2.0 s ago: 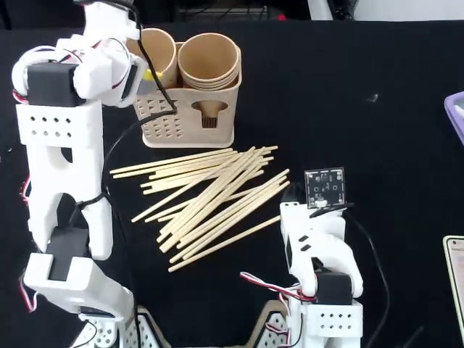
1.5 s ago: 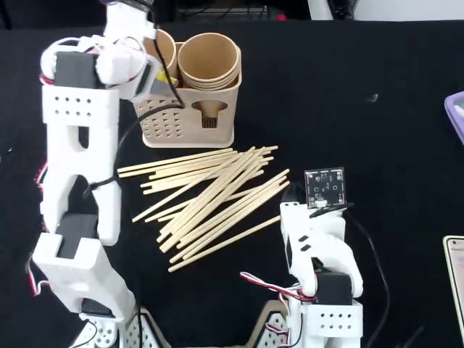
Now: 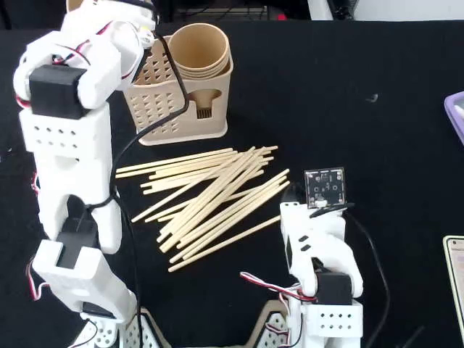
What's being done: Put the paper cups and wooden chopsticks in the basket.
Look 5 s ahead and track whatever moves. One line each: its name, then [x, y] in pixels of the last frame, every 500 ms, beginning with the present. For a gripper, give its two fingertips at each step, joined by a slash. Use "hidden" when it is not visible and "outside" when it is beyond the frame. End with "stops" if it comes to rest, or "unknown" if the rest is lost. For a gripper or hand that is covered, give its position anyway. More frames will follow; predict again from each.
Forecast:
brown paper cup: [100, 20] [130, 23] [161, 26] [189, 37] [195, 46] [199, 52] [198, 50] [200, 56] stops
left gripper: [93, 42]/[98, 41] [122, 45]/[128, 45] [152, 49]/[157, 49] [171, 61]/[177, 61] [175, 57]/[181, 57] [180, 66]/[186, 66] [178, 58]/[184, 58] [179, 61]/[189, 59] [143, 54]/[161, 48] [97, 43]/[125, 34] [106, 60]/[127, 55]

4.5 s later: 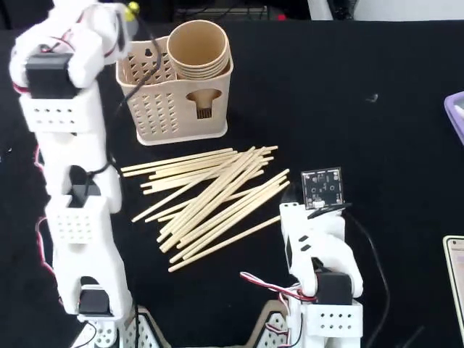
beige plastic basket: [176, 91] [177, 92] [178, 92] [182, 98] [186, 103] [187, 111] [186, 114] [188, 114] [190, 114] [191, 117] [191, 127]
brown paper cup: [199, 54] [200, 55] [202, 57] [206, 70] [211, 84] [211, 103] [210, 111] [212, 111] [214, 112] [218, 118] [219, 130]
stack of brown paper cups: [200, 66] [201, 67] [203, 68] [207, 80] [211, 91] [212, 107] [211, 113] [212, 113] [215, 114] [218, 118] [218, 129]
left gripper: [97, 43]/[125, 34] [106, 60]/[127, 55] [120, 72]/[134, 70] [124, 83]/[136, 81] [128, 94]/[137, 93] [129, 106]/[138, 106] [129, 111]/[138, 111] [131, 111]/[139, 111] [133, 113]/[142, 113] [135, 115]/[144, 115] [135, 125]/[144, 125]
right gripper: [291, 184]/[297, 183] [291, 184]/[297, 183] [291, 184]/[297, 183] [291, 184]/[297, 183] [291, 184]/[297, 183] [291, 184]/[297, 183] [277, 155]/[295, 153] [253, 128]/[280, 124] [227, 115]/[258, 110] [236, 105]/[255, 102] [238, 116]/[255, 112]

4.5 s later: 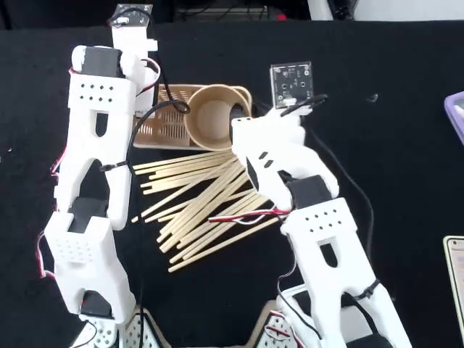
beige plastic basket: [191, 117] [191, 127] [191, 136] [191, 144] [189, 148] [190, 140] [190, 137] [189, 146] [187, 142] [188, 135] [188, 138]
brown paper cup: [218, 118] [219, 130] [220, 142] [221, 153] [223, 153] [220, 142] [218, 141] [220, 151] [221, 148] [218, 136] [217, 138]
stack of brown paper cups: [218, 118] [218, 129] [219, 139] [221, 150] [222, 150] [219, 140] [218, 139] [219, 148] [220, 146] [217, 135] [216, 137]
left gripper: [135, 115]/[144, 115] [135, 125]/[144, 125] [136, 135]/[145, 135] [137, 144]/[145, 144] [134, 149]/[143, 149] [133, 141]/[141, 141] [132, 138]/[141, 138] [132, 150]/[140, 150] [126, 149]/[135, 149] [129, 138]/[138, 138] [130, 141]/[139, 141]
right gripper: [236, 105]/[255, 102] [238, 116]/[255, 112] [240, 126]/[255, 122] [242, 137]/[256, 133] [243, 137]/[258, 132] [240, 124]/[256, 120] [239, 124]/[254, 119] [240, 134]/[255, 129] [242, 131]/[258, 126] [239, 118]/[254, 115] [237, 122]/[252, 118]

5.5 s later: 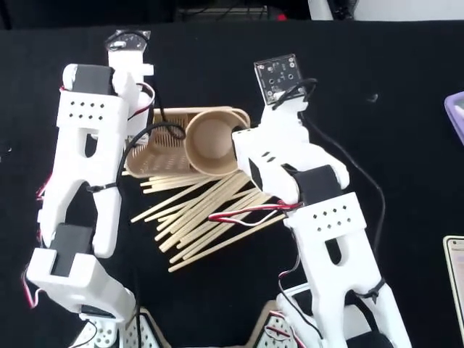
beige plastic basket: [186, 141] [186, 131] [187, 122] [188, 116] [190, 109] stops
brown paper cup: [217, 143] [215, 130] [215, 114] [216, 93] [217, 73] [215, 69] stops
stack of brown paper cups: [216, 141] [215, 129] [215, 116] [216, 100] [217, 84] [215, 81] stops
left gripper: [129, 144]/[138, 144] [128, 136]/[140, 135] [127, 127]/[142, 126] [129, 118]/[143, 115] [130, 108]/[143, 104] [120, 94]/[137, 89] [103, 84]/[128, 78] [74, 111]/[105, 102] [51, 204]/[74, 194] [72, 235]/[90, 225] [74, 238]/[92, 227]
right gripper: [237, 127]/[252, 123] [236, 115]/[251, 111] [234, 100]/[252, 96] [233, 81]/[258, 75] [232, 61]/[263, 54] [236, 60]/[271, 51] [245, 69]/[283, 59] [253, 114]/[291, 96] [220, 211]/[236, 188] [225, 247]/[235, 219] [216, 252]/[224, 222]

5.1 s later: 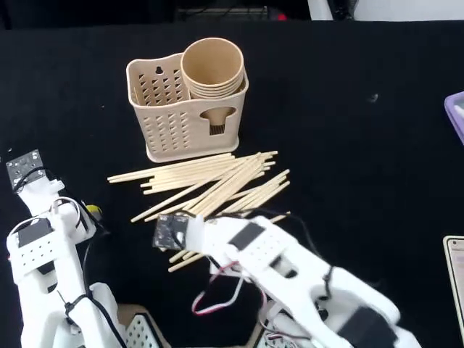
wooden chopstick: [228, 242] hidden hidden hidden hidden hidden [260, 252] hidden hidden hidden hidden
wooden chopstick: [236, 220] hidden hidden hidden hidden [268, 254] [271, 250] [270, 251] [268, 254] [267, 255] [264, 258]
wooden chopstick: [226, 221] hidden hidden hidden hidden hidden [253, 255] hidden hidden hidden hidden
right gripper: [214, 252]/[220, 223] [220, 251]/[224, 231] [230, 252]/[234, 238] [241, 253]/[246, 240] [246, 253]/[250, 241] [244, 257]/[246, 246] [241, 254]/[243, 245] [240, 256]/[242, 246] [239, 260]/[241, 249] [238, 263]/[241, 250] [238, 266]/[241, 246]

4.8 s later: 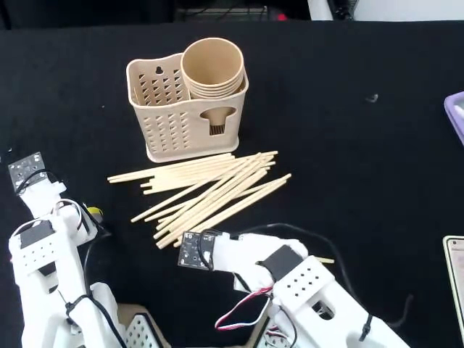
wooden chopstick: [267, 255] [261, 262] [261, 262] [259, 264] [257, 265] hidden hidden [260, 270] hidden [202, 171] [164, 106]
wooden chopstick: hidden [257, 260] [257, 260] [251, 260] [246, 260] hidden hidden [246, 265] [236, 246] [188, 160] [154, 90]
right gripper: [239, 265]/[241, 248] [237, 269]/[241, 244] [236, 265]/[240, 243] [236, 266]/[240, 248] [236, 267]/[239, 252] [235, 268]/[237, 256] [233, 270]/[235, 259] [232, 269]/[234, 260] [218, 247]/[220, 239] [172, 161]/[181, 149] [130, 74]/[141, 63]

